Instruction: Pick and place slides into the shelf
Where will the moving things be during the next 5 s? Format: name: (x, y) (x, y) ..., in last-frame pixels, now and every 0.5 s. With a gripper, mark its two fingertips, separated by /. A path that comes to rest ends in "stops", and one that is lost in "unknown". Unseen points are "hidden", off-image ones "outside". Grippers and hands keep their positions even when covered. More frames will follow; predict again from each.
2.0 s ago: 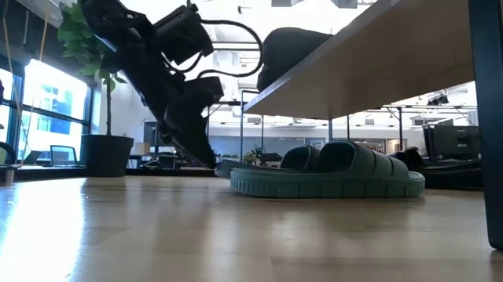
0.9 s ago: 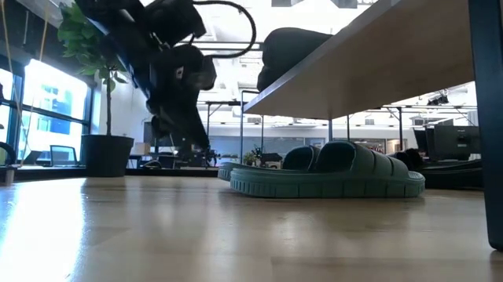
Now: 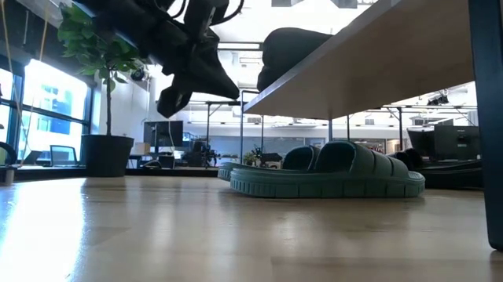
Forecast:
black slide sandal: (442, 168) (442, 168) (442, 168) (442, 168) (442, 168) (442, 168) (442, 168) (442, 168) (434, 151) (428, 139) hidden
left gripper: (236, 99)/(239, 93) (237, 78)/(239, 71) (246, 52)/(247, 45) (252, 39)/(253, 32) (248, 30)/(249, 23) (242, 21)/(242, 14) (239, 24)/(239, 17) (236, 28)/(235, 20) (235, 28)/(234, 20) (232, 23)/(231, 17) (226, 12)/(224, 7)
right gripper: outside outside outside outside (406, 117)/(420, 123) (402, 130)/(420, 136) (400, 141)/(413, 144) (398, 151)/(407, 152) (404, 136)/(411, 134) (408, 122)/(415, 120) outside

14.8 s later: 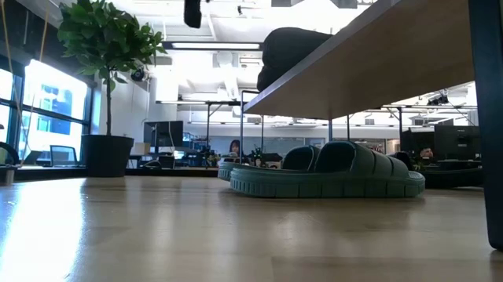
black slide sandal: hidden hidden hidden hidden (177, 106) (206, 110) (255, 117) (305, 124) (326, 129) (340, 134) (355, 138)
left gripper: outside outside outside outside (83, 98)/(106, 43) (109, 103)/(132, 48) (153, 111)/(176, 57) (197, 120)/(219, 65) (217, 126)/(240, 70) (231, 132)/(256, 74) (245, 138)/(272, 78)

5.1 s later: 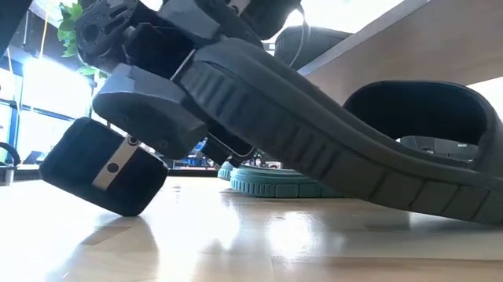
black slide sandal: (358, 139) (355, 138) (352, 141) (362, 146) (368, 185) (362, 182) (363, 183) (374, 185) (376, 186) (366, 185) (362, 185)
left gripper: (248, 139)/(275, 78) (244, 155)/(287, 78) (229, 162)/(295, 82) (223, 166)/(297, 88) (200, 228)/(253, 171) (182, 197)/(226, 175) (187, 157)/(215, 147) (199, 177)/(227, 162) (194, 185)/(219, 170) (165, 176)/(182, 167) (182, 172)/(203, 164)

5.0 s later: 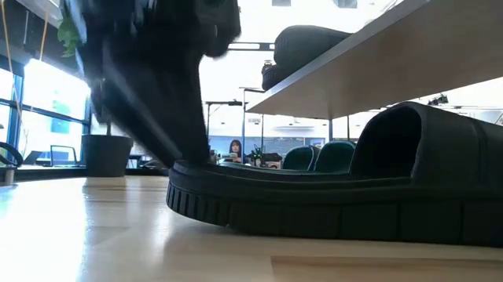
black slide sandal: (362, 185) (409, 177) (432, 186) (436, 187) (439, 188) (443, 188) stops
left gripper: (182, 172)/(203, 164) (246, 167)/(281, 133) (313, 177)/(344, 154) (308, 183)/(342, 157) (303, 188)/(340, 160) (304, 191)/(343, 162) (312, 186)/(351, 158) (276, 150)/(308, 118) (235, 77)/(254, 44) (235, 41)/(253, 13) outside

